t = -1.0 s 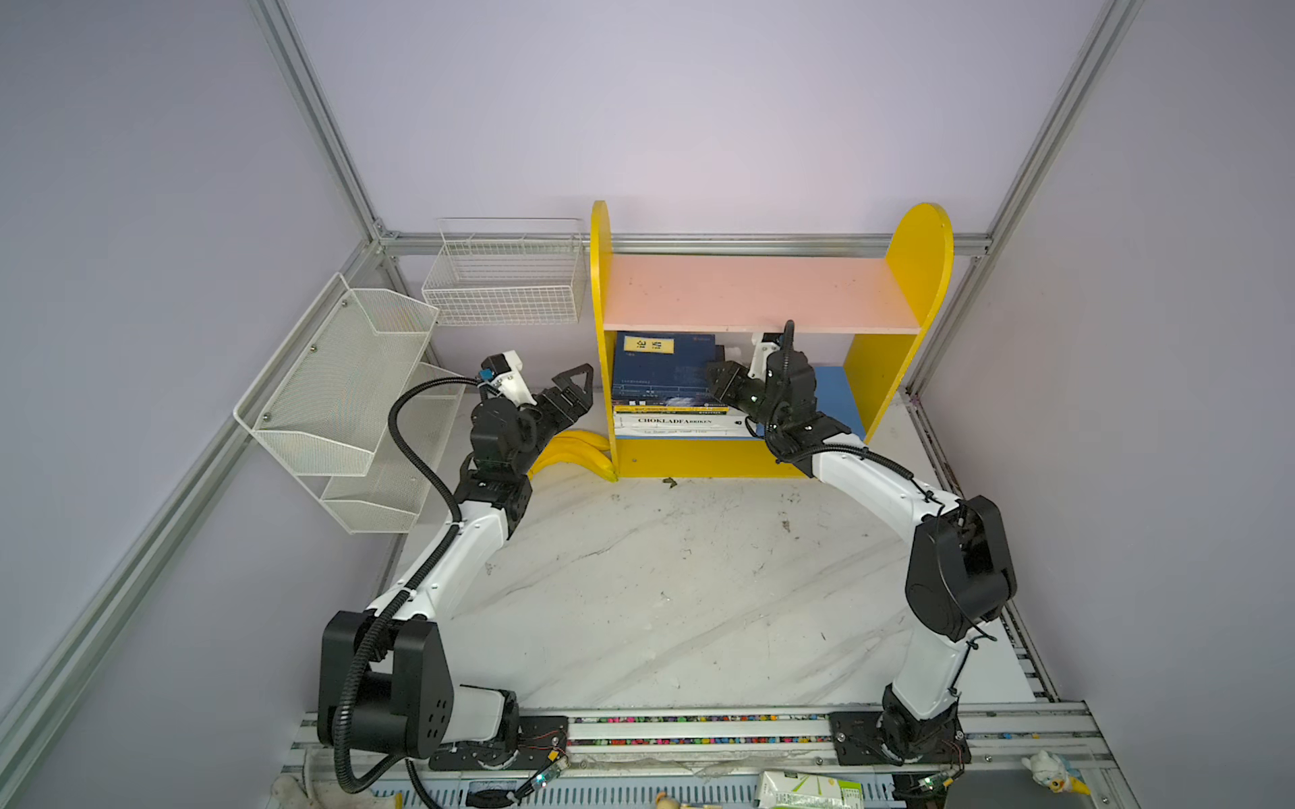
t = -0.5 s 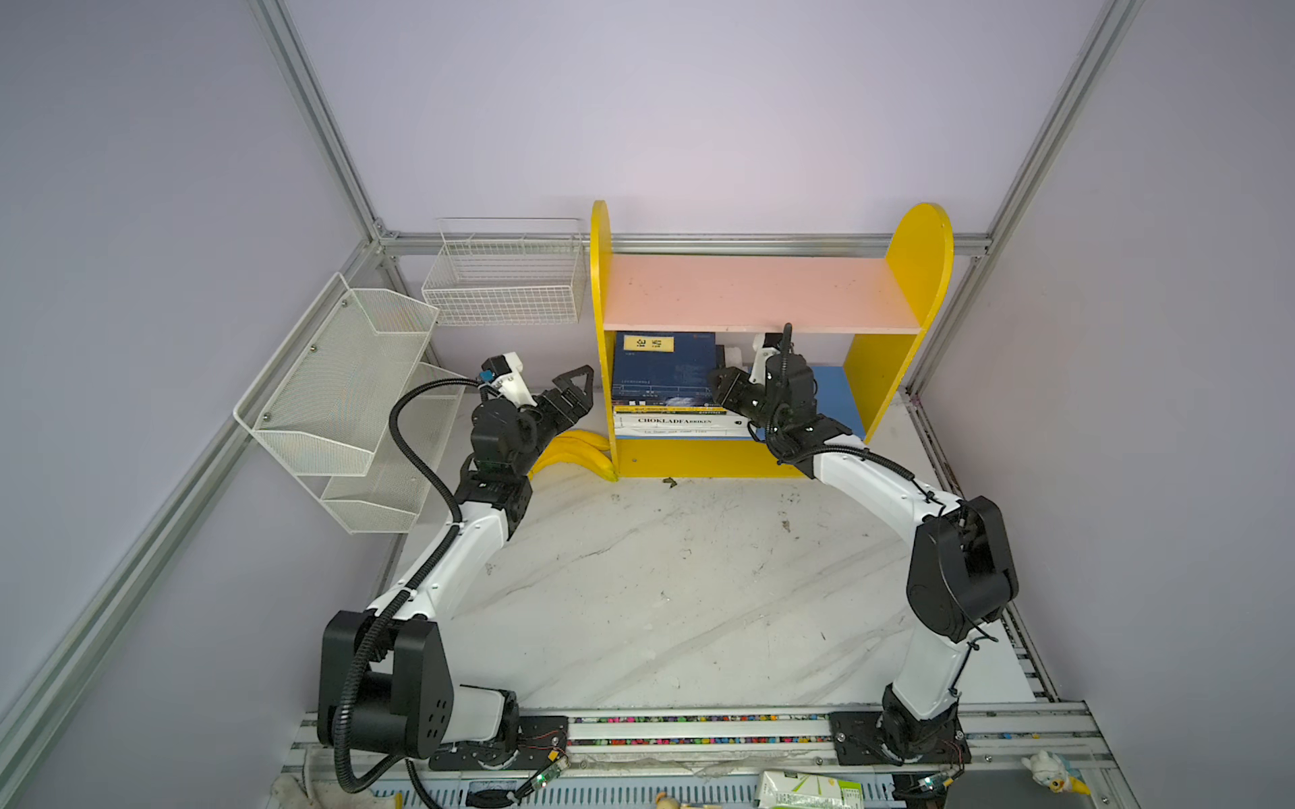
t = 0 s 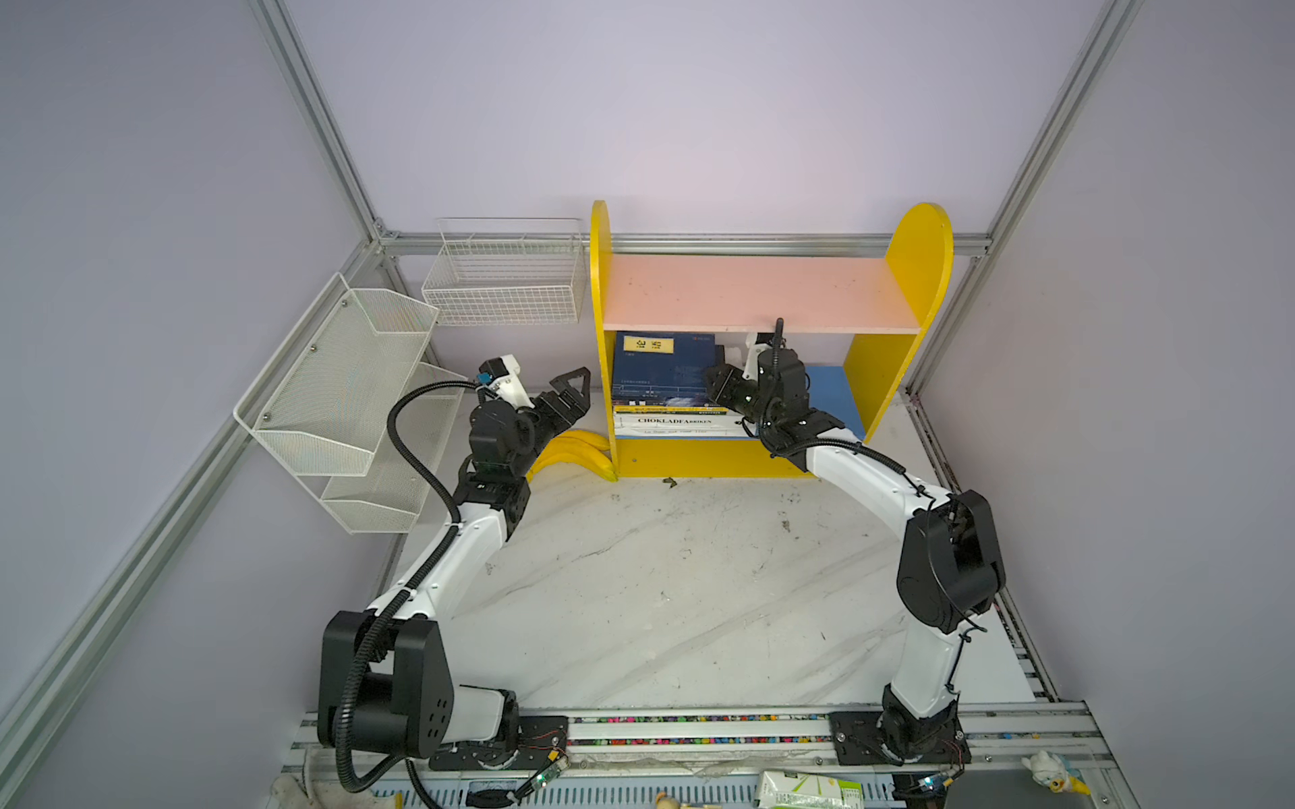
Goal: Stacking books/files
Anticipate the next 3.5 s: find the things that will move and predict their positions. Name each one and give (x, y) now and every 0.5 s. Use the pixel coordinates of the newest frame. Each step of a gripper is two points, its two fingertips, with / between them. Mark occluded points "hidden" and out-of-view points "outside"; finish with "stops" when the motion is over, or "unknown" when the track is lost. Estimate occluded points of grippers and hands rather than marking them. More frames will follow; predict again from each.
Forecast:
robot's left gripper: (556, 393)/(586, 371) (553, 396)/(582, 374) (542, 408)/(571, 385) (502, 458)/(546, 437) (463, 520)/(514, 498) (476, 514)/(527, 501) stops
robot's right gripper: (701, 372)/(713, 378) (697, 369)/(711, 375) (705, 365)/(731, 376) (763, 403)/(802, 413) (817, 462)/(866, 477) (858, 467)/(908, 488) (841, 466)/(889, 480) (836, 458)/(884, 470)

